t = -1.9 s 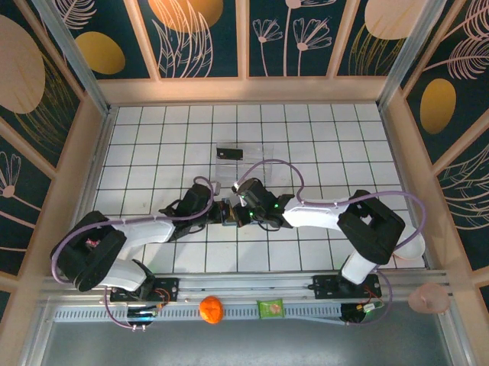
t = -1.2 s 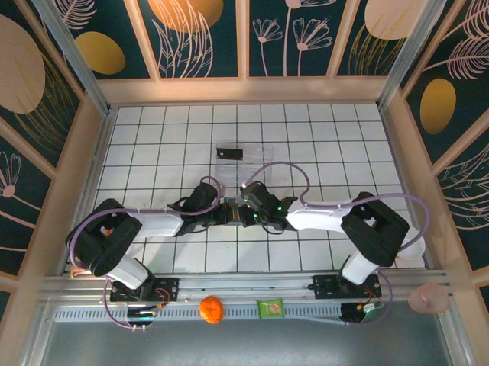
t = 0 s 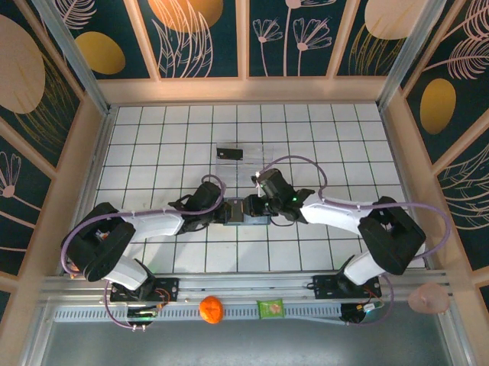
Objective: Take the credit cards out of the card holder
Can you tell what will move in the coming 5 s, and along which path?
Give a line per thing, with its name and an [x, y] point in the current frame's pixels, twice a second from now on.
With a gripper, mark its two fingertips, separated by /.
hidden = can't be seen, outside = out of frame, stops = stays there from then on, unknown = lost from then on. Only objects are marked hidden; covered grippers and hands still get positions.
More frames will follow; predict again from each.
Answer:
black credit card: [236, 210] [235, 210] [237, 210] [237, 210] [240, 209] [241, 209] [241, 209] [241, 208] [241, 207] [246, 206] [250, 205]
robot's right gripper: [244, 207]/[248, 207] [245, 211]/[248, 212] [244, 211]/[248, 211] [244, 211]/[245, 211] [251, 209]/[251, 209] [249, 202]/[252, 202] [246, 202]/[250, 202] [246, 203]/[251, 204] [247, 204]/[252, 205] [247, 205]/[248, 205] [256, 205]/[256, 205]

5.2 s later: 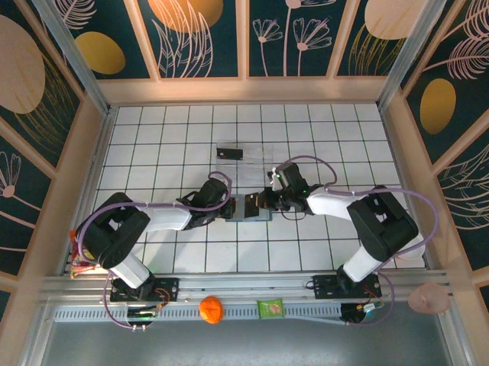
black credit card: [251, 205] [248, 181] [244, 158] [234, 153] [228, 151] [228, 153] [228, 154] hidden hidden [229, 154] [229, 154]
robot's left gripper: [232, 206]/[232, 206] [229, 203]/[239, 204] [202, 183]/[224, 181] [188, 192]/[210, 187] [185, 195]/[207, 189] [183, 195]/[206, 189] [183, 195]/[206, 189] [183, 195]/[205, 189] [184, 195]/[206, 189] [184, 194]/[205, 187] [179, 196]/[200, 188]
robot's right gripper: [258, 203]/[258, 203] [259, 190]/[259, 190] [246, 157]/[247, 157] [232, 145]/[233, 145] [230, 151]/[230, 151] [229, 150]/[229, 149] [229, 151]/[229, 151] [229, 156]/[229, 156] [226, 151]/[227, 145] [220, 130]/[225, 123] [237, 170]/[245, 166]

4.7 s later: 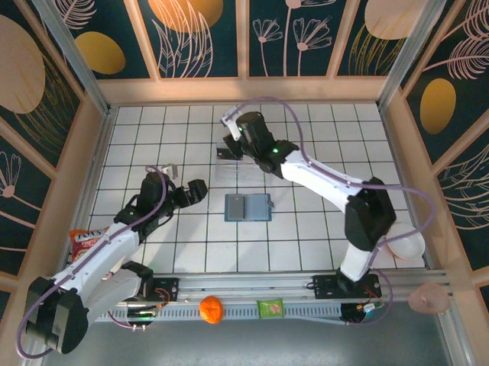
robot's left gripper: [181, 192]/[203, 185] [179, 200]/[200, 192] [179, 201]/[200, 193] [189, 202]/[205, 197] [221, 210]/[221, 210] [228, 212]/[228, 212] [229, 214]/[229, 214] [230, 214]/[230, 214] [241, 213]/[241, 213] [235, 210]/[237, 210] [227, 207]/[231, 207]
robot's right gripper: [228, 137]/[236, 131] [230, 200]/[237, 196] [230, 215]/[236, 209] [233, 210]/[233, 210] [234, 212]/[234, 212] [234, 213]/[234, 213] [236, 212]/[236, 212] [250, 213]/[260, 211] [263, 198]/[270, 197] [249, 208]/[250, 208] [259, 218]/[259, 218]

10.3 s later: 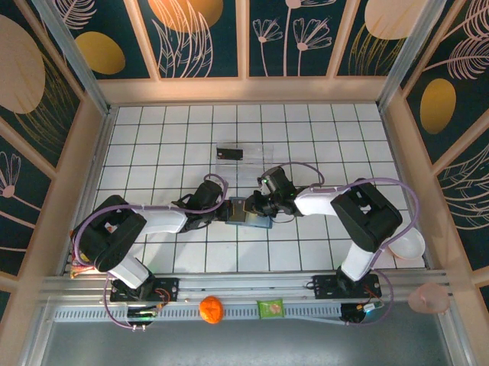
black credit card: [238, 210] [242, 211] [245, 211] [244, 211] [244, 211] [246, 211] [249, 211] [251, 211] [258, 206] [259, 187] [248, 165]
robot's left gripper: [231, 209]/[231, 209] [231, 210]/[231, 210] [231, 211]/[232, 211] [238, 209]/[242, 209] [240, 213]/[240, 213] [240, 213]/[240, 213] [239, 213]/[239, 213] [239, 213]/[239, 213] [239, 213]/[239, 213] [234, 205]/[243, 205] [212, 201]/[233, 200]
robot's right gripper: [245, 209]/[247, 210] [248, 210]/[248, 210] [254, 210]/[254, 210] [251, 209]/[251, 209] [250, 209]/[252, 210] [252, 210]/[252, 210] [259, 210]/[259, 210] [257, 210]/[260, 211] [264, 204]/[264, 204] [263, 183]/[264, 183] [254, 162]/[254, 162]

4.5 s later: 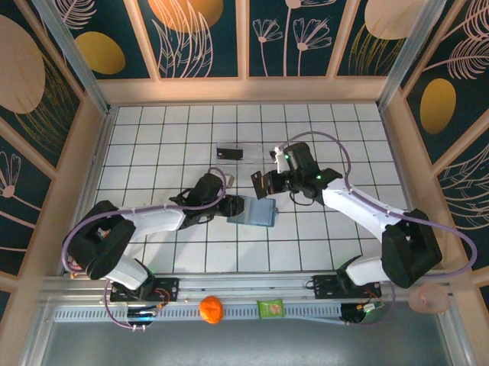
black credit card: [259, 185] [247, 164] [235, 142] [231, 142] [228, 148] [228, 150] [228, 154] stops
robot's left gripper: [234, 204]/[242, 204] [212, 201]/[232, 200] [200, 206]/[221, 203] [189, 207]/[211, 202] [185, 207]/[208, 200] [185, 207]/[207, 201] [185, 207]/[207, 201] [186, 207]/[208, 201] [185, 202]/[207, 195] [170, 167]/[195, 158] [131, 162]/[159, 154]
robot's right gripper: [263, 182]/[264, 182] [253, 160]/[253, 160] [237, 137]/[237, 137] [232, 138]/[233, 138] [227, 146]/[227, 146] [229, 147]/[229, 147] [230, 152]/[230, 152] [228, 151]/[230, 145] [230, 133]/[238, 127] [266, 153]/[292, 153] [302, 139]/[328, 149]

